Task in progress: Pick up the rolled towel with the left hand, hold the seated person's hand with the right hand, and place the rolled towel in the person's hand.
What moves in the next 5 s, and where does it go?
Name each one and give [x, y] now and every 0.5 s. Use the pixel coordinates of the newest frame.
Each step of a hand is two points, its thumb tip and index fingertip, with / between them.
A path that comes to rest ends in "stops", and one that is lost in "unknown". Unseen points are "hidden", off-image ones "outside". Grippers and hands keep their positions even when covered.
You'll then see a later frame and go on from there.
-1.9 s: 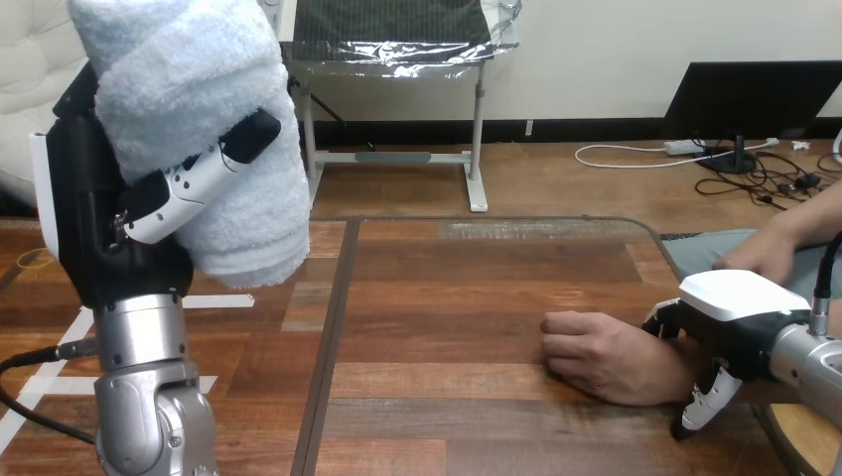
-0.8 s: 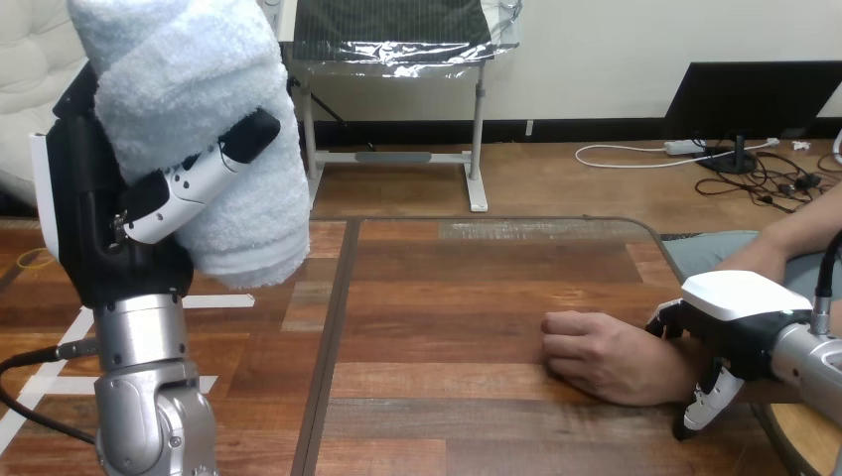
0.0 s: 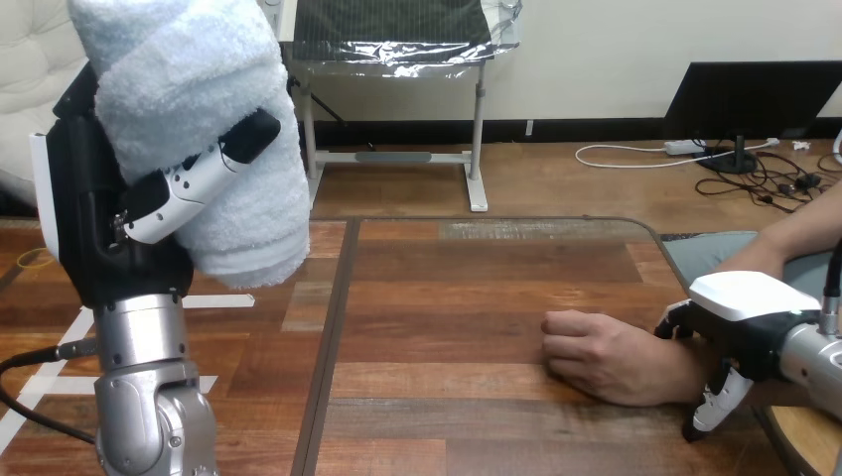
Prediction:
right robot hand: [689, 435]/[657, 338] [694, 437]/[661, 340] [698, 438]/[664, 342] [699, 438]/[665, 344] [701, 439]/[667, 345] [703, 439]/[669, 345] [703, 438]/[674, 347] [703, 435]/[679, 347] stops

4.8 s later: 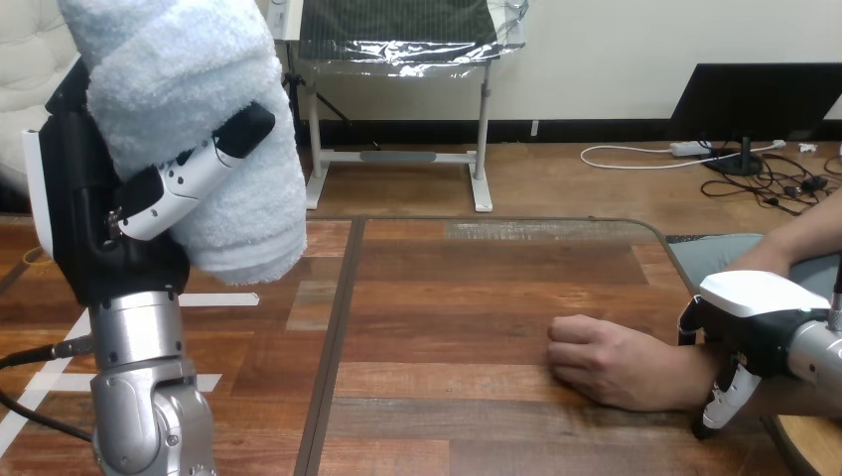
robot's right hand: [738, 386] [742, 386] [740, 386] [742, 385] [741, 384] [731, 390] [721, 389] [723, 391] [727, 394] [724, 388] [730, 382]

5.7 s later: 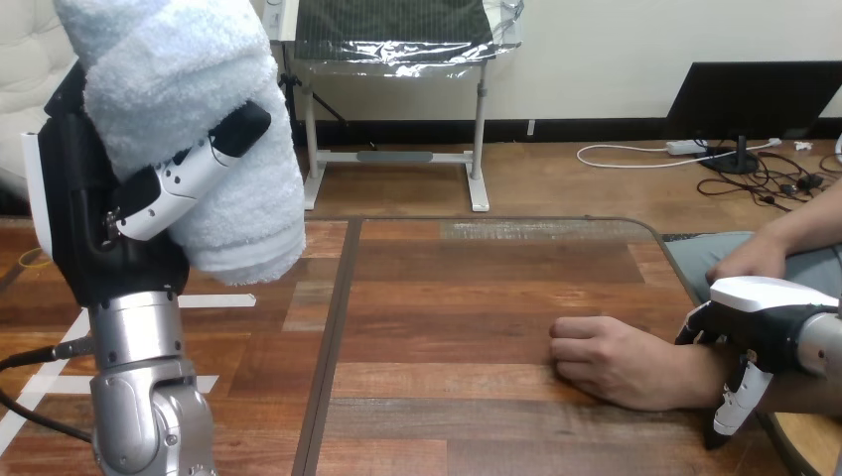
right robot hand: [712, 444]/[678, 348] [714, 444]/[679, 350] [714, 443]/[680, 350] [713, 439]/[683, 345] [712, 435]/[687, 341] [710, 433]/[686, 339] [709, 430]/[685, 337] [702, 426]/[677, 332] [695, 422]/[669, 328] [690, 420]/[665, 319] [691, 420]/[666, 314]
human hand on the right: [743, 285]/[710, 283] [753, 274]/[720, 279] [724, 271]/[699, 284] [739, 275]/[712, 281] [755, 280]/[725, 277] [762, 281]/[732, 279] [770, 283]/[739, 281] [772, 282]/[742, 279] stops

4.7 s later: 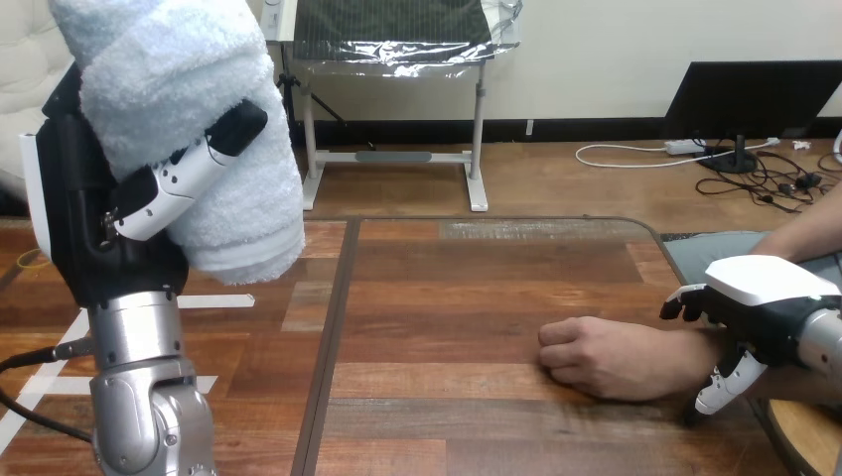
right robot hand: [688, 419]/[664, 314] [693, 421]/[667, 314] [701, 423]/[670, 318] [704, 424]/[673, 321] [706, 425]/[676, 323] [705, 425]/[676, 324] stops
human hand on the right: [776, 280]/[745, 276] [775, 280]/[743, 276] [775, 280]/[743, 276] [775, 280]/[743, 276] [775, 280]/[743, 276] [775, 280]/[743, 276] [775, 280]/[743, 276] [774, 280]/[742, 276] [773, 280]/[741, 276] [768, 279]/[737, 276] [744, 271]/[716, 273]

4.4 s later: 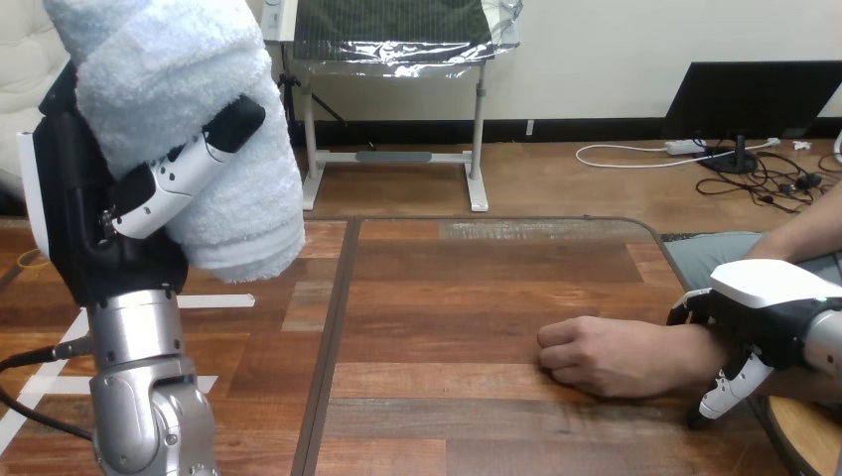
human hand on the right: [772, 280]/[741, 276] [749, 273]/[720, 273] [726, 265]/[700, 271] [703, 258]/[679, 268] [709, 264]/[688, 284] [709, 270]/[695, 276] [724, 258]/[712, 270] [722, 273]/[702, 286] [718, 281]/[694, 288] stops

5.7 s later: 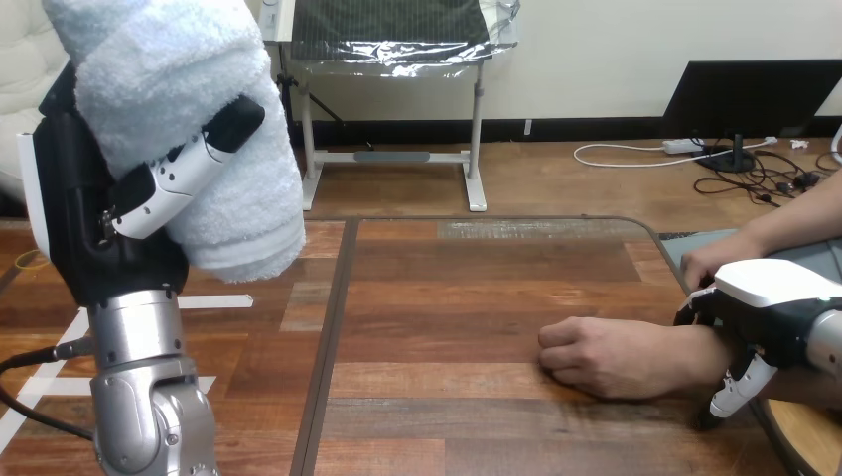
right robot hand: [704, 425]/[679, 327] [698, 423]/[677, 327] [695, 422]/[679, 327] [694, 421]/[681, 324] [693, 420]/[680, 322] [689, 421]/[674, 323] [680, 423]/[666, 324] [672, 426]/[658, 325] [667, 427]/[652, 325] stops

